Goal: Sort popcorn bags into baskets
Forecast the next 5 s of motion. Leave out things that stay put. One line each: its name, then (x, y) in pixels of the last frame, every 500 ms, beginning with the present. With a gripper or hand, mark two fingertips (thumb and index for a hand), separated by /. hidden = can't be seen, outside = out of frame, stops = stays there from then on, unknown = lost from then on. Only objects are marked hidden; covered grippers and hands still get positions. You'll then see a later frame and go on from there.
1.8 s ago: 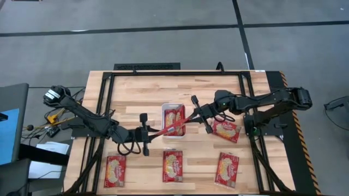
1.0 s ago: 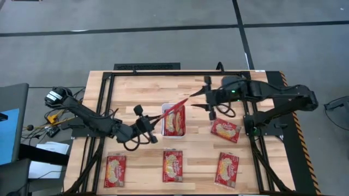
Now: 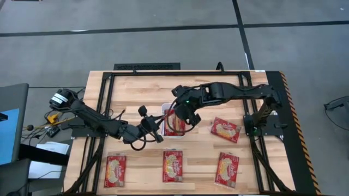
red popcorn bag: (172, 110) (173, 113) (174, 117) (174, 120) (175, 118) (175, 117) (176, 118) (174, 119) stops
robot's left gripper: (166, 115)/(166, 115) (164, 114)/(164, 115) (150, 115)/(153, 119) (146, 115)/(149, 119) (146, 110)/(149, 114) (146, 110)/(149, 114) (146, 110)/(149, 114) (146, 110)/(149, 114) (146, 110)/(149, 114) (152, 111)/(154, 114) (159, 116)/(159, 116)
robot's right gripper: (176, 112)/(173, 108) (178, 111)/(178, 110) (176, 121)/(176, 121) (178, 123)/(178, 123) (178, 121)/(178, 121) (179, 123)/(179, 123) (179, 123)/(179, 123) (180, 125)/(179, 125) (180, 124)/(178, 124) (179, 116)/(178, 116) (191, 110)/(191, 110)

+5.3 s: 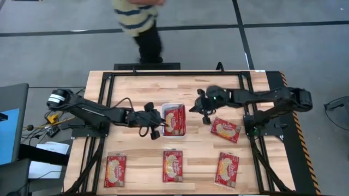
passerby's right hand: (165, 2)/(163, 5) (223, 31)/(221, 36) (281, 61)/(279, 67) outside outside outside outside outside outside outside outside
robot's left gripper: (166, 120)/(166, 120) (168, 119)/(168, 119) (168, 120)/(168, 120) (168, 118)/(168, 118) (169, 122)/(169, 122) (170, 122)/(170, 122) (176, 120)/(176, 120) (178, 126)/(178, 126) (176, 126)/(176, 126) (173, 122)/(173, 122) (171, 123)/(171, 123)
robot's right gripper: (189, 111)/(189, 111) (192, 114)/(192, 114) (191, 116)/(191, 116) (188, 119)/(188, 119) (186, 121)/(186, 121) (183, 122)/(183, 122) (181, 124)/(181, 124) (180, 123)/(180, 123) stops

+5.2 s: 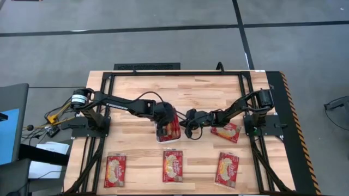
robot's left gripper: (170, 123)/(170, 123) (166, 123)/(166, 123) (162, 126)/(162, 126) (173, 121)/(173, 121) (173, 122)/(173, 122) (174, 123)/(174, 123) (174, 123)/(174, 123) (174, 122)/(174, 122) (174, 122)/(174, 122) (172, 121)/(172, 122) (160, 111)/(161, 113)
robot's right gripper: (178, 124)/(178, 124) (178, 124)/(178, 124) (178, 125)/(178, 125) (177, 127)/(177, 127) (177, 125)/(177, 125) (181, 119)/(181, 119) (179, 118)/(179, 118) (177, 119)/(177, 119) (180, 119)/(180, 118) (181, 119)/(182, 117) (202, 113)/(202, 111)

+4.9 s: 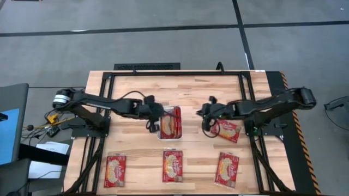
red popcorn bag: (226, 130) (226, 130) (226, 130) (223, 129) (217, 124) (202, 106) (187, 100) (176, 103) (170, 107) (162, 114) (162, 115)
passerby's right hand: outside outside outside outside outside outside outside (25, 18)/(22, 21) (86, 20)/(82, 23) (120, 18)/(117, 21) (154, 21)/(151, 24)
robot's left gripper: (161, 114)/(162, 116) (160, 115)/(161, 117) (157, 115)/(159, 119) (153, 117)/(156, 121) (153, 115)/(156, 120) (164, 110)/(168, 119) (167, 104)/(171, 115) (174, 102)/(178, 112) (171, 108)/(171, 109) (158, 116)/(158, 116) (160, 117)/(160, 118)
robot's right gripper: (196, 114)/(196, 112) (219, 120)/(222, 115) (222, 123)/(226, 118) (221, 127)/(223, 123) (215, 118)/(215, 118) (208, 100)/(208, 100) (195, 95)/(195, 95) (185, 97)/(185, 97) (185, 109)/(185, 105) (185, 114)/(186, 112) (173, 114)/(173, 116)

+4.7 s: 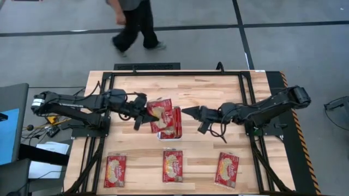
red popcorn bag: (161, 115) (162, 115) (164, 114) (167, 113) (168, 112) (168, 117) (170, 119) (171, 119) (170, 119) (168, 119) (169, 121)
passerby's right hand: (125, 21)/(122, 24) (173, 21)/(170, 24) (201, 30)/(198, 33) (230, 39)/(225, 42) (254, 49)/(251, 52) (267, 65)/(269, 69) (301, 85)/(306, 90) (317, 120)/(322, 126) (323, 143)/(328, 150) outside outside
robot's left gripper: (159, 118)/(159, 118) (160, 118)/(160, 118) (160, 118)/(159, 120) (148, 112)/(149, 115) (151, 105)/(153, 109) (155, 109)/(157, 113) (159, 111)/(161, 115) (160, 112)/(161, 114) (161, 111)/(162, 113) (148, 102)/(149, 103) (146, 104)/(147, 106)
robot's right gripper: (181, 111)/(182, 110) (169, 114)/(169, 116) (168, 115)/(168, 115) (169, 114)/(168, 114) (172, 108)/(172, 108) (171, 112)/(171, 112) (177, 115)/(176, 115) (177, 115)/(177, 115) (177, 115)/(177, 115) (168, 118)/(168, 118) (169, 121)/(168, 121)

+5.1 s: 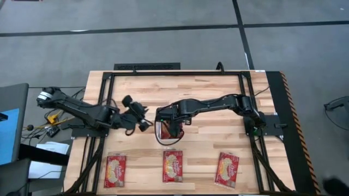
robot's left gripper: (149, 107)/(150, 108) (157, 110)/(160, 116) (151, 109)/(154, 114) (151, 107)/(154, 113) (161, 115)/(163, 120) (162, 120)/(163, 125) (162, 120)/(163, 125) (164, 124)/(164, 124) (165, 124)/(165, 124) (161, 119)/(161, 120) (158, 122)/(158, 122)
robot's right gripper: (169, 121)/(169, 121) (172, 122)/(172, 122) (175, 122)/(173, 122) (175, 124)/(170, 122) (190, 115)/(187, 112) (191, 110)/(191, 110) (188, 115)/(188, 115) (184, 126)/(184, 125) (179, 127)/(179, 127) stops

